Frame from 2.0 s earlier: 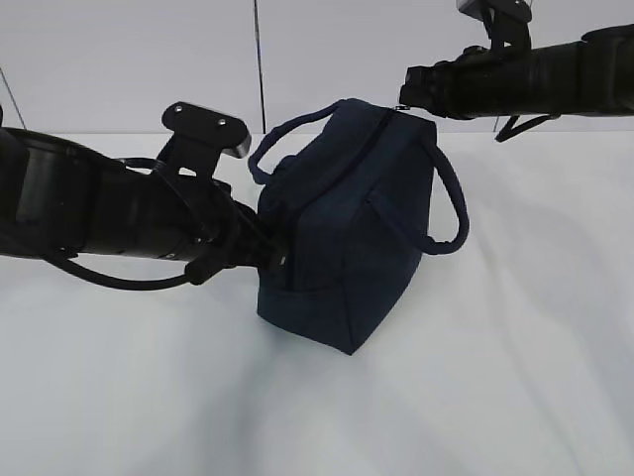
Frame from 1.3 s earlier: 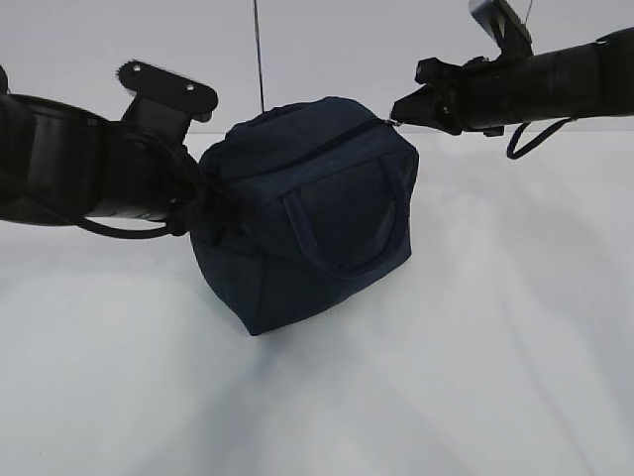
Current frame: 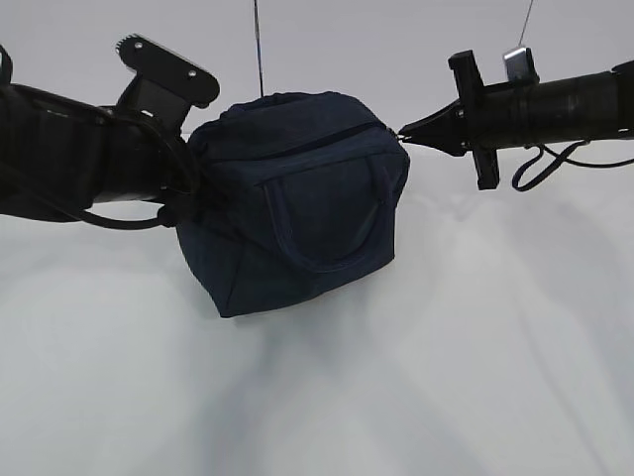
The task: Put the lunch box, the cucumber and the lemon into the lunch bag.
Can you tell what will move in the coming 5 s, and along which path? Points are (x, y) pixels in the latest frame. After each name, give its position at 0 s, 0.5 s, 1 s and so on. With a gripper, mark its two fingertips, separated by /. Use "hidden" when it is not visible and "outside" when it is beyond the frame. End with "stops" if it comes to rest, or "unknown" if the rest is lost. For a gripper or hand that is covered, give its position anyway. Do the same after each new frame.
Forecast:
robot's left gripper: (190, 165)/(190, 165) (189, 165)/(189, 165) (188, 164)/(188, 164) (183, 163)/(183, 163) (183, 162)/(183, 162) (187, 163)/(187, 163) (198, 166)/(198, 166) (213, 171)/(213, 171) (215, 171)/(215, 171) (214, 170)/(214, 170) (192, 159)/(192, 159)
robot's right gripper: (401, 137)/(401, 137) (400, 135)/(400, 135) (395, 131)/(395, 131) (406, 122)/(406, 122) (412, 132)/(412, 132) (414, 158)/(414, 158) (399, 157)/(399, 157) (389, 175)/(389, 175) (396, 193)/(396, 193) (396, 206)/(396, 206) (397, 214)/(397, 214)

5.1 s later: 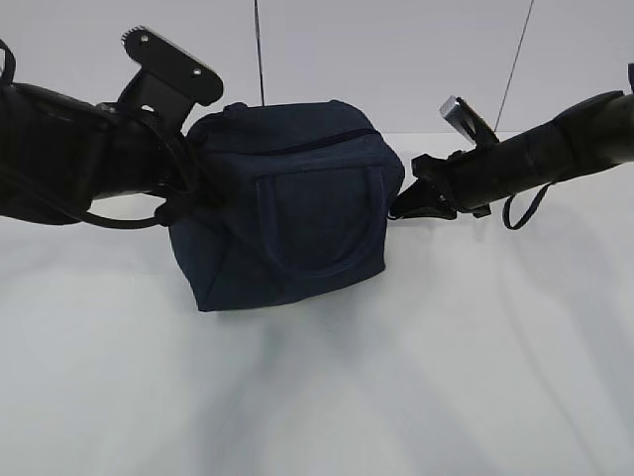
navy blue lunch bag: (284, 204) (278, 200) (274, 201) (270, 203) stops
robot's left gripper: (186, 153)/(186, 153) (184, 139)/(184, 139) (181, 133)/(186, 136) (150, 94)/(188, 125) (97, 9)/(146, 39) outside outside outside outside outside outside
robot's right gripper: (393, 215)/(394, 216) (388, 213)/(397, 209) (408, 219)/(413, 209) (408, 220)/(413, 210) (419, 199)/(423, 187) (470, 141)/(480, 127) outside outside stops

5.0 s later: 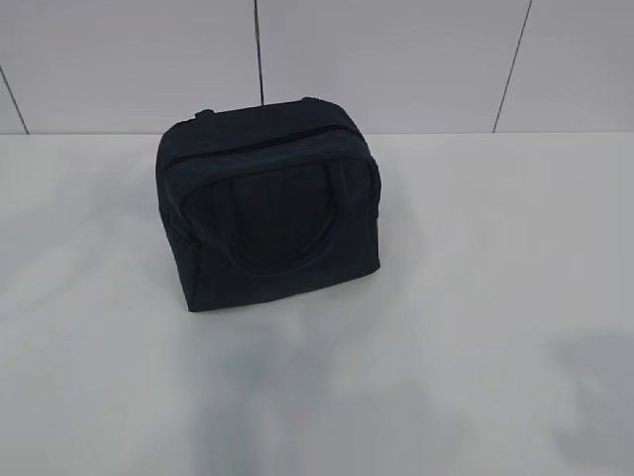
robot's left gripper: outside outside outside outside outside outside/(138, 20) (100, 29)/(135, 55) (67, 48)/(101, 84) outside outside outside

